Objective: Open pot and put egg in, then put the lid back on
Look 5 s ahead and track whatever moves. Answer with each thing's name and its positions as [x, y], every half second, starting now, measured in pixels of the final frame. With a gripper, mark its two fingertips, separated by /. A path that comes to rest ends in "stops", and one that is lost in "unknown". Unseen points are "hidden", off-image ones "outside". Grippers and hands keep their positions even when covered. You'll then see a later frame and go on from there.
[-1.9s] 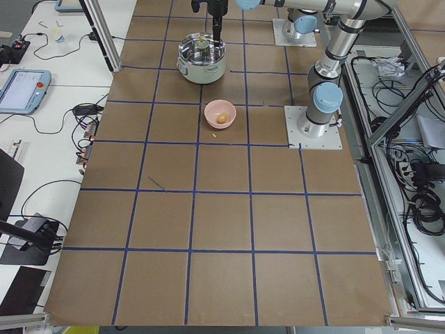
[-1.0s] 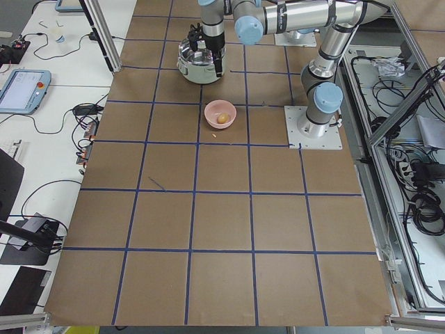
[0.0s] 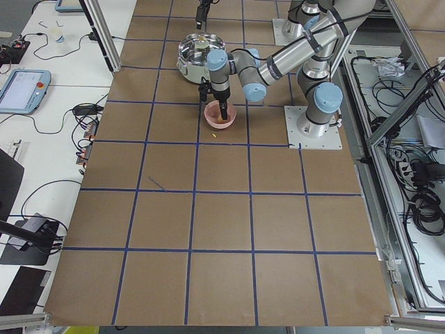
glass pot lid: [202, 49] [202, 49] [202, 49] [201, 48] [201, 47] [201, 46] [198, 34] [196, 22] [195, 11] [197, 3] hidden
brown egg: [222, 118] [222, 118] [222, 118] [222, 118] [222, 118] [222, 118] [222, 118] [222, 118] [222, 118] [221, 118] [217, 103]
robot's left gripper: [225, 119]/[224, 105] [225, 120]/[224, 106] [225, 120]/[224, 107] [225, 121]/[223, 108] [225, 123]/[223, 109] [224, 124]/[222, 111] [224, 125]/[223, 112] [225, 125]/[223, 112] [224, 123]/[223, 116] [224, 123]/[223, 115] [220, 120]/[219, 112]
robot's right gripper: [198, 31]/[203, 23] [196, 40]/[201, 33] [198, 45]/[202, 37] [199, 48]/[203, 40] [200, 47]/[201, 42] [198, 43]/[199, 37] [196, 38]/[198, 32] [194, 24]/[196, 19] [192, 1]/outside outside outside

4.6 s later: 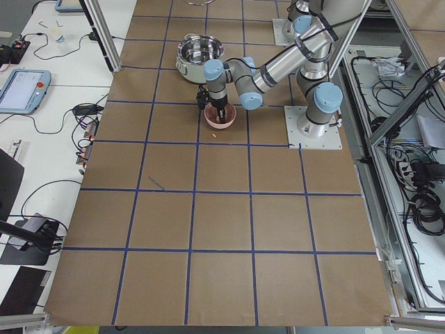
glass pot lid: [197, 0] hidden hidden hidden hidden hidden hidden hidden [200, 16] [200, 24] [200, 35]
brown egg: [221, 118] [215, 96] [208, 75] [203, 52] [202, 50] [202, 56] [202, 61] hidden hidden hidden hidden
robot's left gripper: [223, 122]/[222, 115] [218, 115]/[217, 107] [209, 80]/[208, 73] [203, 49]/[203, 42] [199, 56]/[200, 50] [200, 58]/[201, 52] [199, 51]/[202, 39] [212, 40]/[215, 28] [223, 49]/[225, 36] stops
robot's right gripper: outside outside outside outside outside outside outside outside [200, 2]/outside [200, 22]/[200, 17] [200, 34]/[200, 29]

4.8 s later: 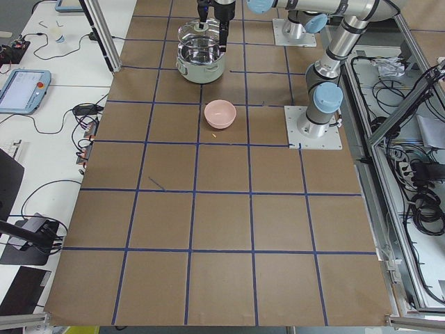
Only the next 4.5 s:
glass pot lid: [200, 33] [200, 38] [200, 43] [200, 46] stops
robot's right gripper: [200, 30]/[200, 25] [201, 38]/[200, 32] [200, 41]/[199, 36] [198, 43]/[198, 37] [198, 43]/[197, 38] [197, 43]/[197, 37] [197, 44]/[197, 35] [194, 42]/[194, 34] [187, 35]/[187, 27] [186, 10]/[187, 2]

